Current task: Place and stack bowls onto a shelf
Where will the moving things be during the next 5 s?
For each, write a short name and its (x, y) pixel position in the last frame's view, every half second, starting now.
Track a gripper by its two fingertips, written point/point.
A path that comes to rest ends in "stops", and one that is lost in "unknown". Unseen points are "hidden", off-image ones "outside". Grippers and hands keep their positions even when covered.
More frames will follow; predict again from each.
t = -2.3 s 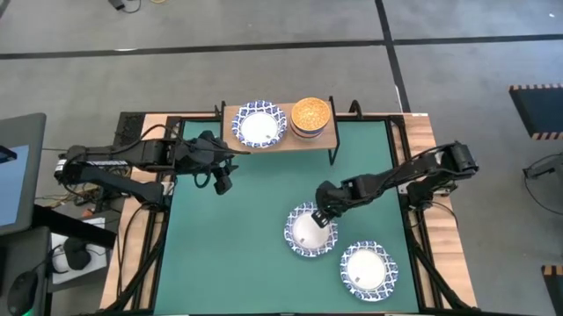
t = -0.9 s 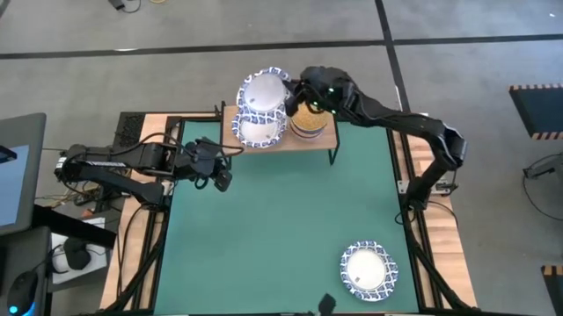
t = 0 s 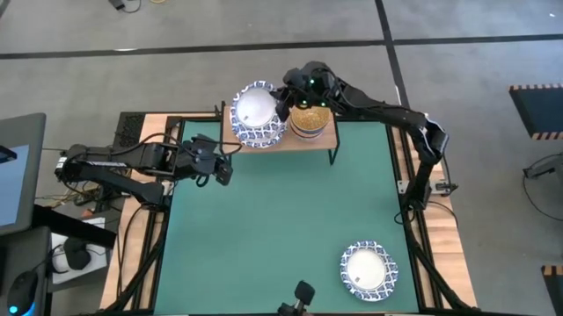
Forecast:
blue-patterned white plate: (258, 108) (259, 111) (259, 112) (259, 113) (259, 114) (259, 116) (259, 120) stops
robot's left gripper: (223, 155)/(230, 160) (222, 151)/(229, 155) (222, 152)/(229, 156) (222, 153)/(229, 157) (222, 152)/(229, 156) (222, 151)/(229, 155) (220, 145)/(228, 149) (238, 113)/(245, 117) (239, 117)/(246, 122) (243, 128)/(249, 133) (246, 140)/(251, 146)
robot's right gripper: (271, 93)/(271, 92) (272, 97)/(273, 96) (269, 98)/(273, 93) (264, 100)/(266, 94) (270, 87)/(277, 83) (268, 98)/(274, 92) (271, 90)/(276, 85) (301, 98)/(305, 92) (339, 163)/(342, 157) (361, 225)/(363, 216) (362, 248)/(365, 237)

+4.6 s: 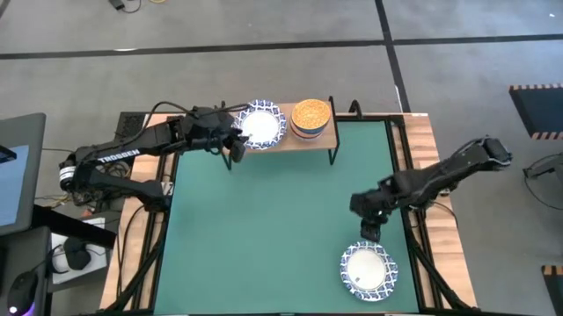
blue-patterned white plate: (369, 270) (369, 270) (356, 272) (316, 224) (290, 184) (277, 165) (273, 157) (262, 134) (245, 101) (248, 107) (252, 117)
robot's left gripper: (243, 131)/(249, 136) (246, 141)/(251, 147) (248, 141)/(253, 148) (270, 156)/(274, 163) (268, 150)/(271, 158) (260, 150)/(262, 153) (258, 142)/(258, 142) (246, 121)/(246, 121) (225, 91)/(225, 91) (233, 103)/(233, 103) (233, 105)/(239, 104)
robot's right gripper: (361, 232)/(363, 224) (362, 250)/(365, 240) (354, 249)/(354, 248) (322, 206)/(322, 206) (301, 154)/(301, 154) (286, 146)/(286, 145) (288, 145)/(290, 140) (306, 138)/(311, 128) (318, 142)/(323, 133) (320, 147)/(326, 138) (323, 146)/(328, 138)

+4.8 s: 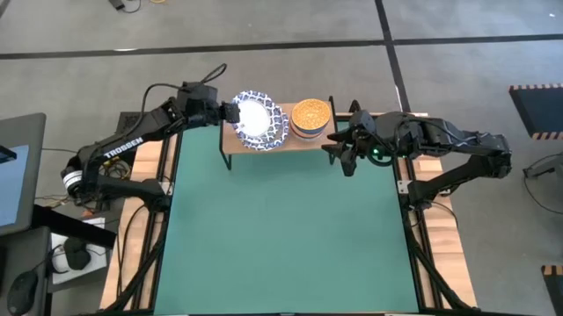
blue-patterned white plate: (252, 117) (252, 117) (258, 123) stops
robot's left gripper: (235, 108)/(239, 108) (220, 88)/(228, 89) (228, 112)/(236, 115) (241, 107)/(248, 113) (250, 133)/(254, 139) (247, 122)/(252, 128) (263, 144)/(263, 144) (240, 163)/(240, 163) (226, 173)/(226, 173) (212, 170)/(212, 170) (215, 175)/(215, 175)
robot's right gripper: (323, 146)/(328, 137) (325, 150)/(330, 142) (325, 149)/(330, 141) (324, 159)/(331, 150) (315, 181)/(320, 173) (322, 182)/(325, 173) (325, 182)/(324, 178) (347, 171)/(347, 169) (359, 175)/(359, 175) (364, 180)/(364, 179) (359, 186)/(359, 186)

